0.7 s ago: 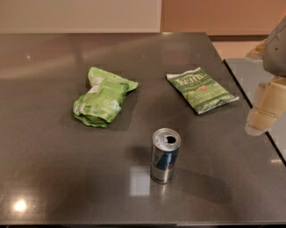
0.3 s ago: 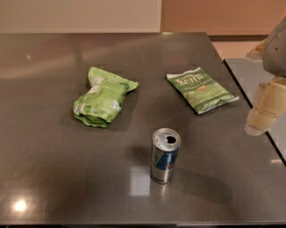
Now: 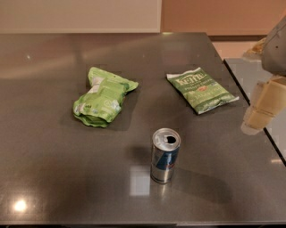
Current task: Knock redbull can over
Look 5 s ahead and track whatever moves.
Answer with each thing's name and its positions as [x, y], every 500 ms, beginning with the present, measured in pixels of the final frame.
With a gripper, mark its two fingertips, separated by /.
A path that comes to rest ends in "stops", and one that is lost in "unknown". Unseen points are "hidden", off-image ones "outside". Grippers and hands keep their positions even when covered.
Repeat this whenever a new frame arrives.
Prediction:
blue and silver Red Bull can: [164, 155] [164, 155] [164, 155] [164, 155] [164, 155] [164, 155] [164, 155] [172, 144] [186, 131] [198, 123] [200, 129]
robot gripper: [249, 131]/[244, 56] [230, 140]/[224, 66] [210, 153]/[201, 77] [193, 172]/[181, 92] [179, 188]/[167, 103] [167, 194]/[158, 114] [152, 171]/[151, 131] [160, 153]/[158, 125] [173, 138]/[170, 116] [185, 131]/[180, 111] [187, 140]/[180, 118]

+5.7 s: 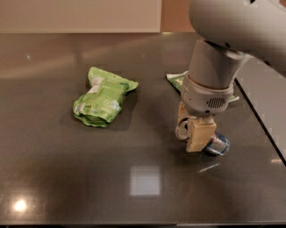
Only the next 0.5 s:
robot gripper: [190, 151]/[181, 128] [186, 154]/[176, 131]

